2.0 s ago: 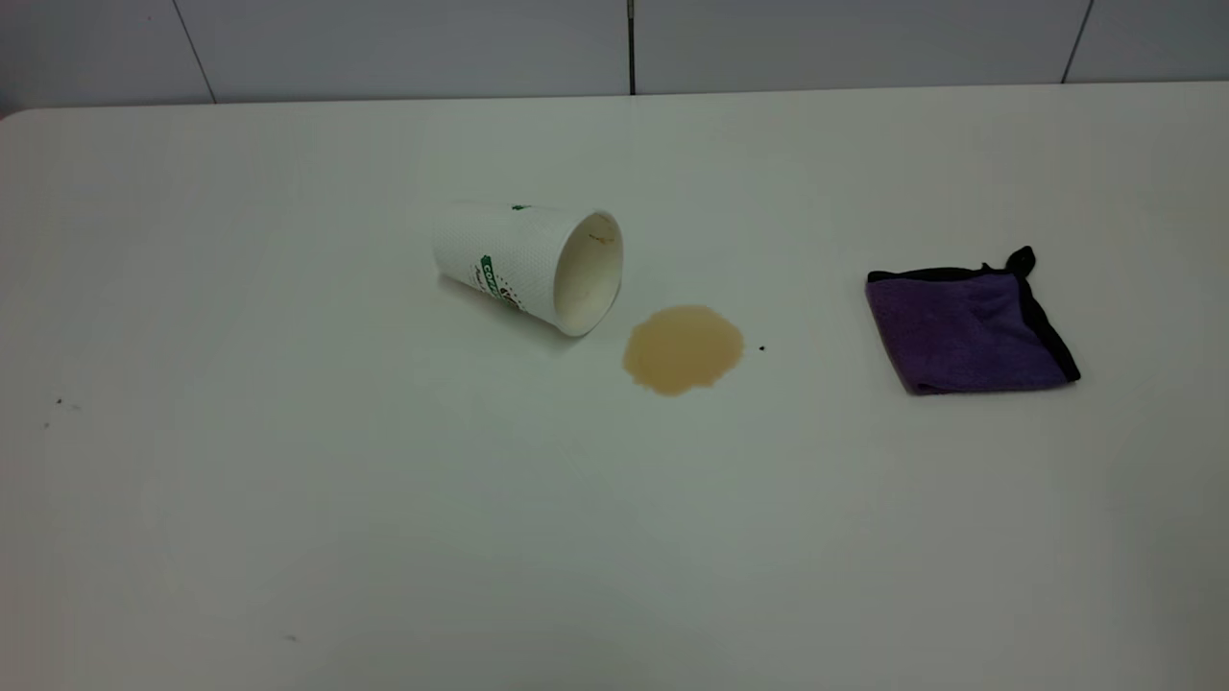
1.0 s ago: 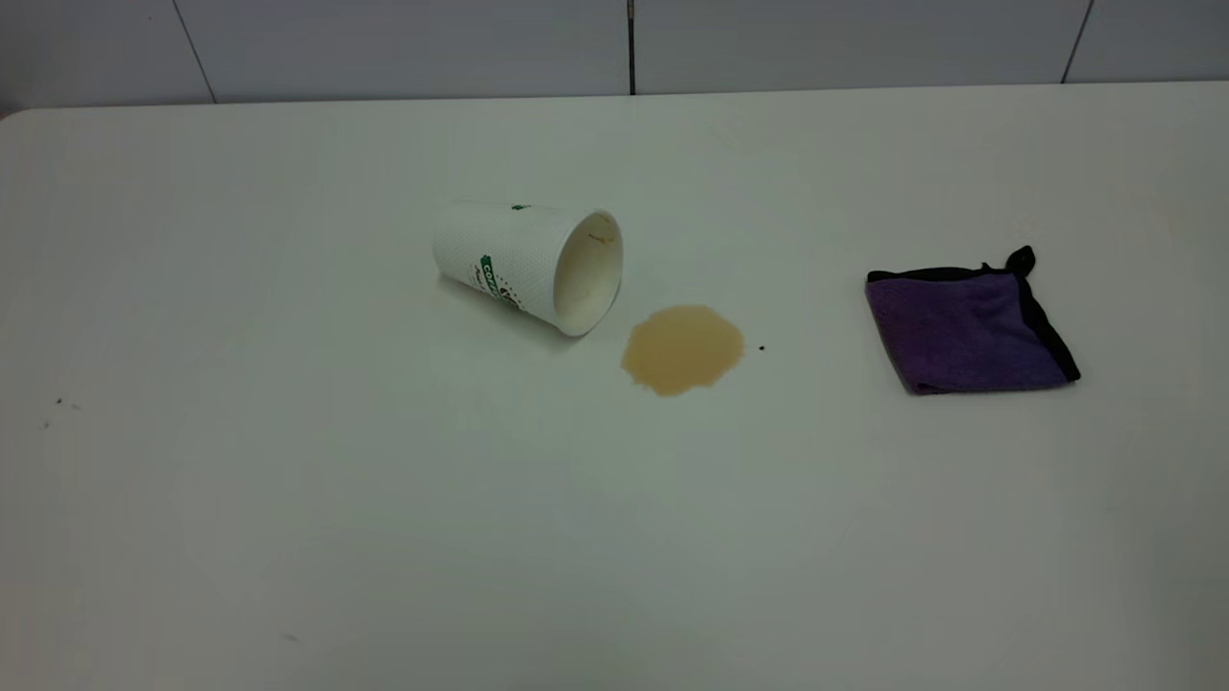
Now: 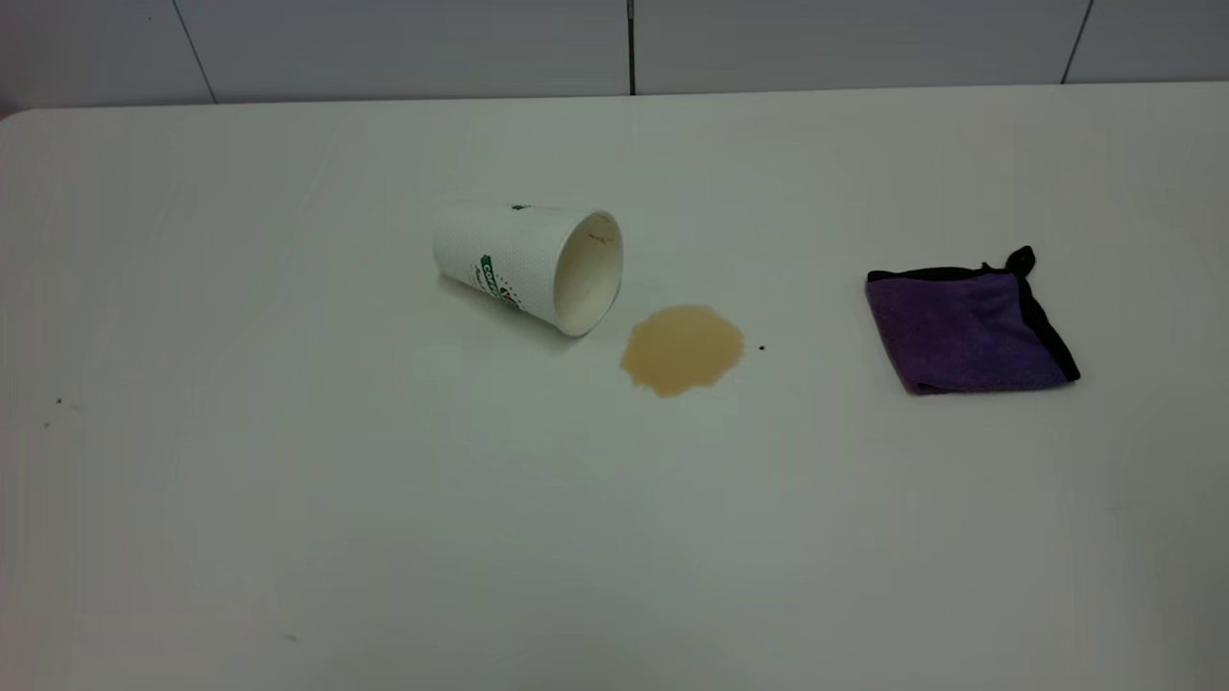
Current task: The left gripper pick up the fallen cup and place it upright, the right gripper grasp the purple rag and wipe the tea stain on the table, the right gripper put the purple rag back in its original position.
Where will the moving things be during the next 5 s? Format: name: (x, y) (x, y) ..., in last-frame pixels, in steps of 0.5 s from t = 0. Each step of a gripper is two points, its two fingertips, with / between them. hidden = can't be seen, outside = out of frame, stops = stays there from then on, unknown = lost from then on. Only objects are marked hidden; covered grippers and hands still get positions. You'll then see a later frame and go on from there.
white paper cup: (530, 267) (530, 267) (530, 267) (530, 267) (530, 267) (530, 267) (530, 267) (502, 255) (478, 226) (460, 198) (462, 200)
robot's left gripper: outside outside (93, 125)/(165, 143) (446, 207)/(502, 241) (573, 160)/(618, 206) (569, 183)/(608, 232) (554, 196)/(590, 244) (500, 185)/(532, 222) (482, 160)/(482, 160) (446, 135)/(446, 135) (431, 136)/(431, 136)

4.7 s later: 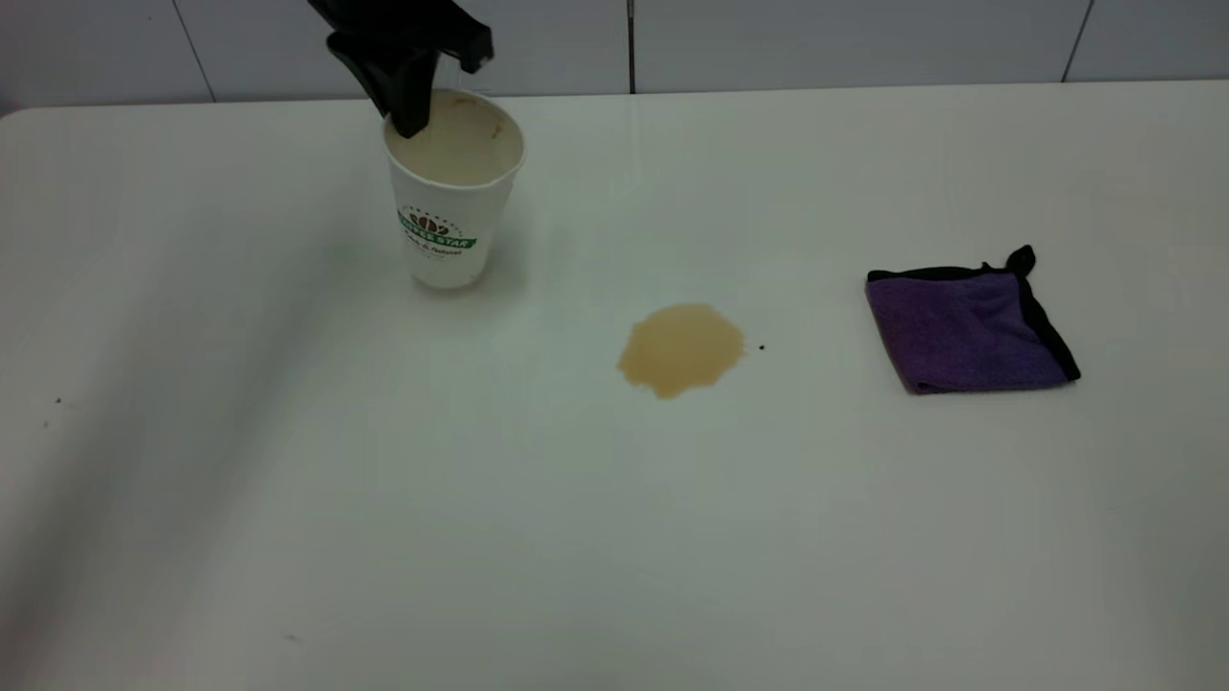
white paper cup: (453, 188) (466, 206) (474, 217) stops
robot's left gripper: (417, 128)/(417, 128) (437, 167)/(437, 167) (435, 170)/(445, 172) (397, 69)/(449, 76) outside outside outside outside stops

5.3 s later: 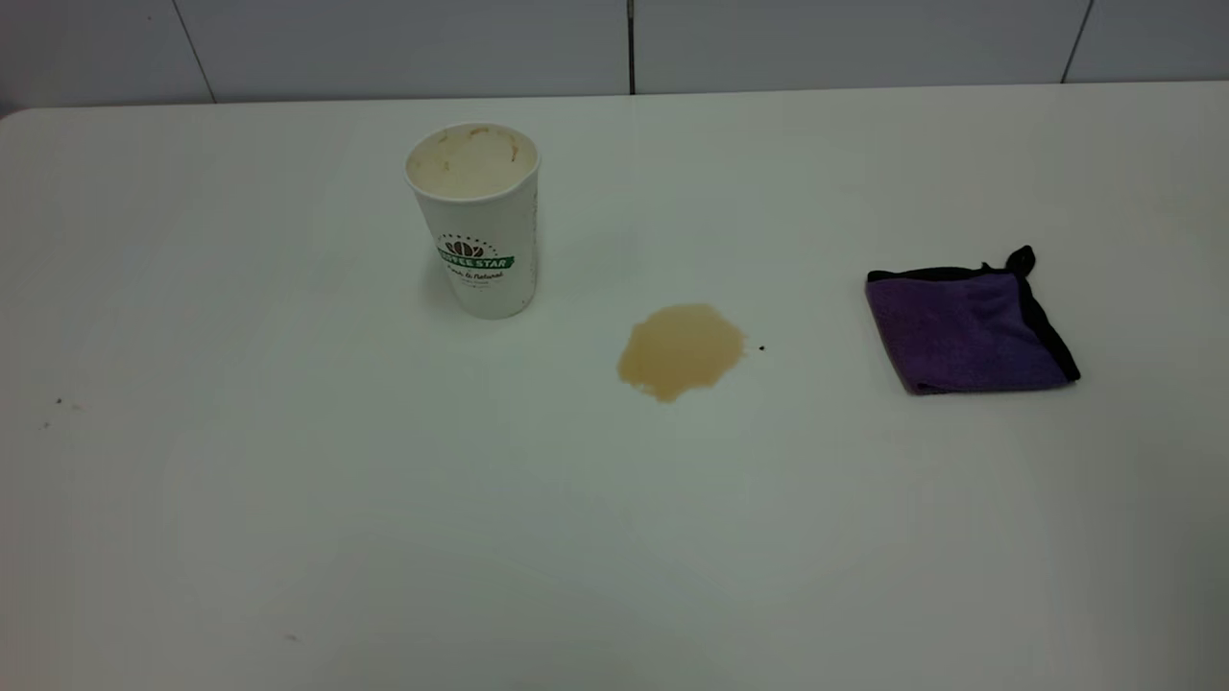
purple rag with black trim: (970, 328) (970, 328) (970, 328) (970, 328) (918, 330) (852, 331) (754, 329) (651, 368) (633, 409) (750, 358) (915, 308)
robot's right gripper: outside outside (1019, 226)/(1101, 221) (946, 241)/(1021, 236) (921, 299)/(989, 295) (873, 311)/(878, 311) (720, 298)/(724, 297) (625, 335)/(630, 334) (576, 410)/(581, 407) (728, 336)/(733, 334) (925, 288)/(932, 287)

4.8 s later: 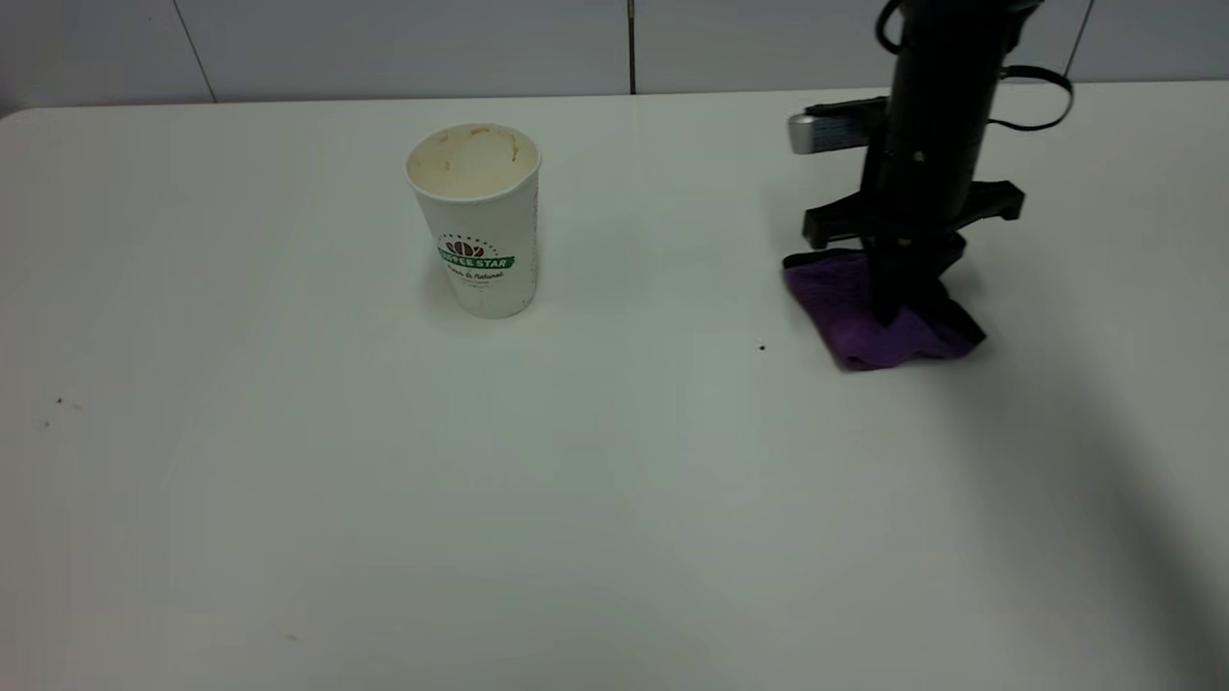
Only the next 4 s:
purple rag with black trim: (879, 309) (989, 307) (1009, 307) stops
robot's right gripper: (865, 293)/(871, 293) (983, 292)/(993, 292) (978, 223)/(1031, 215) outside outside outside outside stops

